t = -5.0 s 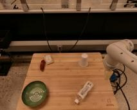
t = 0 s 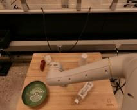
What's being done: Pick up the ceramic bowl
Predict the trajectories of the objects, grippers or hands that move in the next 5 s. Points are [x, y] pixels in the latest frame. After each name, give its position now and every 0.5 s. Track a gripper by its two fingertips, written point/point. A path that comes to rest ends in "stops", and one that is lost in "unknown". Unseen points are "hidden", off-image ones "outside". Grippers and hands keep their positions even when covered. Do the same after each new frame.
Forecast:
robot's right gripper: [71, 91]/[61, 79] [69, 95]/[57, 84] [67, 97]/[55, 87] [65, 97]/[53, 89] [64, 97]/[53, 89] [61, 95]/[55, 91] [61, 93]/[56, 90] [60, 92]/[57, 90] [63, 93]/[53, 87] [64, 93]/[52, 86] [63, 94]/[51, 87]

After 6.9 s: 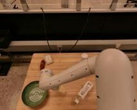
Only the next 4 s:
green ceramic bowl: [35, 94] [35, 94] [35, 94] [35, 94] [35, 94] [36, 94] [37, 93] [39, 90] [41, 88]
robot's right gripper: [63, 93]/[51, 86] [63, 89]/[50, 82] [59, 92]/[44, 86] [56, 97]/[40, 93] [54, 99]/[39, 96] [51, 100]/[43, 99] [48, 97]/[47, 97] [50, 92]/[49, 92] [52, 88]/[50, 88]

